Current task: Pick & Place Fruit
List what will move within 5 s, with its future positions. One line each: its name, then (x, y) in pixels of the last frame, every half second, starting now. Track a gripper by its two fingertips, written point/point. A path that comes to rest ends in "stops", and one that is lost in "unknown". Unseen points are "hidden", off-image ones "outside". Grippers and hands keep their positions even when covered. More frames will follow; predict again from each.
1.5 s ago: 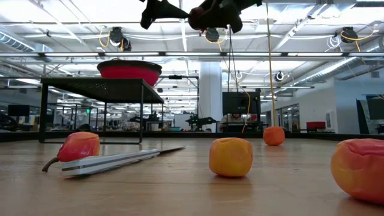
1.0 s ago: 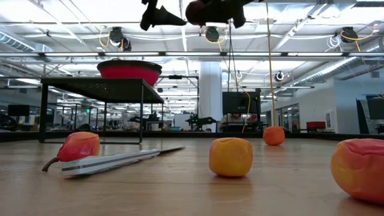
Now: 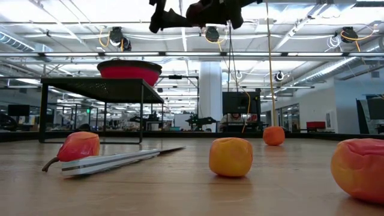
dark red round fruit: (196, 14) (196, 14) (196, 15) (195, 17) (190, 19) (175, 22) (157, 24) (144, 31) (136, 41) stops
robot's left gripper: (197, 22)/outside (201, 23)/outside (202, 20)/(208, 6) (202, 21)/(208, 7) (199, 25)/(205, 11) (181, 21)/(187, 10) (160, 24)/(166, 15) (145, 38)/(152, 33) (139, 46)/(146, 42) (140, 45)/(146, 44) (141, 41)/(143, 45)
robot's right gripper: (190, 20)/(190, 14) (190, 20)/(190, 13) (190, 20)/(190, 13) (191, 21)/(191, 14) (204, 46)/(203, 37) (233, 67)/(230, 62) (240, 61)/(240, 61) (249, 39)/(249, 39) (259, 33)/(259, 33) stops

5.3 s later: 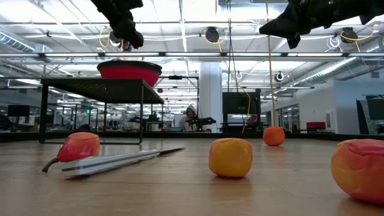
dark red round fruit: (136, 40) (135, 42) (131, 46) hidden hidden (113, 63) hidden hidden hidden hidden hidden
robot's left gripper: (142, 40)/(143, 45) (140, 42)/(143, 45) (136, 50)/(141, 50) (125, 61)/(130, 60) (118, 58)/(125, 57) (117, 65)/(123, 65) (116, 67)/(122, 67) (116, 71)/(121, 71) (114, 71)/(120, 72) (113, 71)/(121, 72) (128, 40)/(137, 37)

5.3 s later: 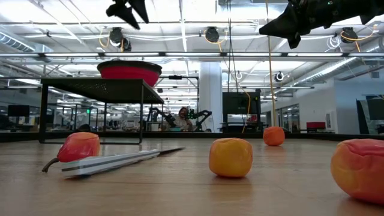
robot's left gripper: (140, 29)/(148, 23) outside outside outside (131, 11)/(131, 10) (111, 14)/(111, 14) (100, 15)/(100, 14) (100, 20)/(99, 18) stops
robot's right gripper: (259, 32)/(259, 32) (260, 32)/(260, 32) (263, 26)/(263, 26) (258, 44)/(258, 44) (259, 62)/(259, 62) (261, 63)/(261, 63) (265, 83)/(265, 84) (269, 92)/(271, 99) (269, 106)/(276, 113) (275, 126)/(282, 130) (271, 135)/(278, 138)

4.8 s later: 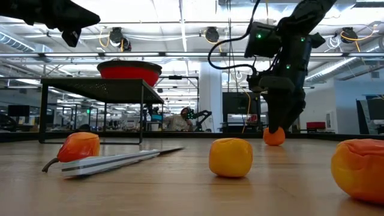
small orange fruit: (274, 136) (275, 136) (266, 120) (256, 104) (246, 73) (235, 32) (226, 0) (226, 0) (224, 1) (220, 3) (216, 7)
robot's left gripper: (100, 19)/(99, 18) (100, 19)/(99, 18) (100, 19)/(99, 18) (100, 18)/(99, 16) (100, 18)/(100, 16) (101, 14)/(100, 12) (109, 16)/(108, 11) outside outside outside (213, 1)/outside
robot's right gripper: (272, 133)/(280, 136) (276, 137)/(283, 139) (277, 137)/(282, 139) (273, 125)/(275, 128) (234, 34)/(233, 42) outside outside outside outside/(222, 1) outside/(221, 9) (218, 4)/(216, 13)

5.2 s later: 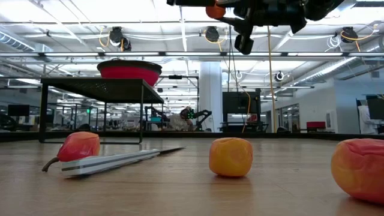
small orange fruit: (215, 10) (212, 7) (209, 6) (207, 12) (204, 17) (181, 29) (155, 38) (138, 48) (130, 54) hidden hidden
robot's left gripper: (214, 2)/(214, 1) (213, 3)/(213, 3) (214, 2)/(213, 4) (214, 2)/(213, 4) (211, 10)/(210, 11) (183, 28)/(184, 31) (158, 38)/(163, 38) (137, 50)/(143, 49) (131, 60)/(138, 57) (134, 67)/(140, 65) (133, 72)/(139, 72)
robot's right gripper: (217, 5)/(216, 14) (211, 1)/(209, 10) (211, 2)/(209, 11) (211, 2)/(209, 12) (211, 5)/(209, 22) (214, 22)/(213, 42) (221, 45)/(220, 50) (223, 50)/(223, 50) (228, 50)/(228, 50) stops

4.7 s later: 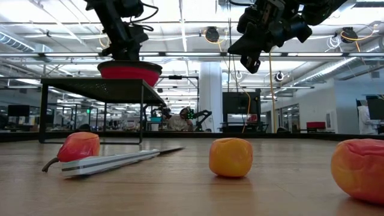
robot's left gripper: (135, 72)/(141, 71) (133, 72)/(138, 72) (132, 72)/(139, 72) (132, 48)/(139, 47) (125, 18)/(129, 13) (113, 1)/outside outside outside (86, 9)/(85, 9) (77, 22)/(76, 22) (77, 26)/(77, 25)
robot's right gripper: (228, 50)/(228, 50) (228, 50)/(228, 50) (228, 50)/(228, 50) (229, 49)/(229, 49) (233, 39)/(233, 39) (236, 26)/(236, 26) (250, 14)/(250, 14) (256, 3)/(256, 3) (267, 32)/(267, 32) (315, 48)/(315, 48) outside

